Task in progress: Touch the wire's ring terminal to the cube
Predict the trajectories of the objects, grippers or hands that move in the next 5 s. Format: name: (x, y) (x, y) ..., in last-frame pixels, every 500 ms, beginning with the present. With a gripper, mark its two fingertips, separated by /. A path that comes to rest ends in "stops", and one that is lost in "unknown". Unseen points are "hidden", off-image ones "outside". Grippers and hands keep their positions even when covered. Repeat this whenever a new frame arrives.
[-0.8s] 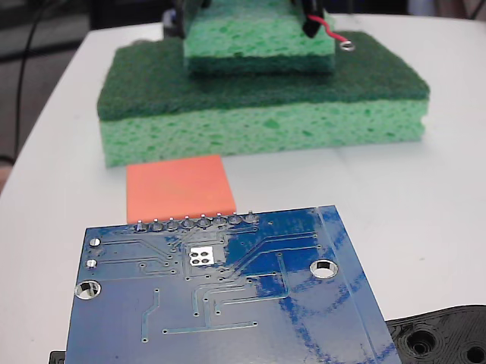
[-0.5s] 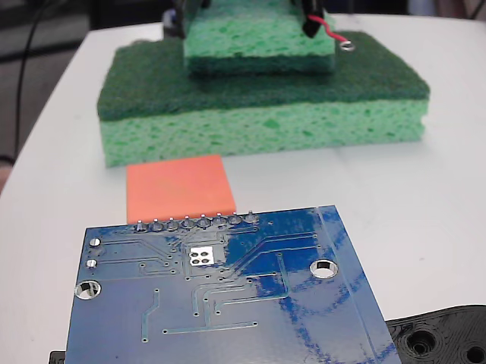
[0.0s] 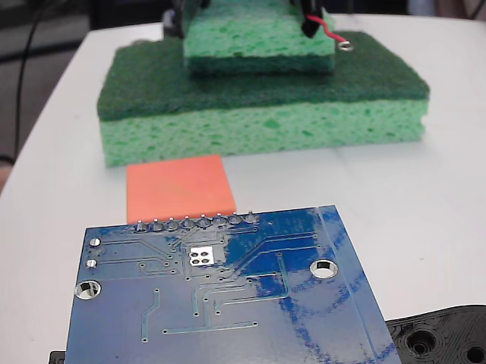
red wire with ring terminal: (329, 33) (324, 33) hidden hidden hidden (175, 44) (178, 82) (177, 125) (173, 138) (171, 120) hidden
black robot gripper: (178, 35)/(308, 34) (176, 36)/(304, 34) outside outside outside (43, 36)/(179, 21) (47, 62)/(181, 54) (48, 93)/(179, 91) (46, 102)/(175, 103) (45, 89)/(174, 88) outside

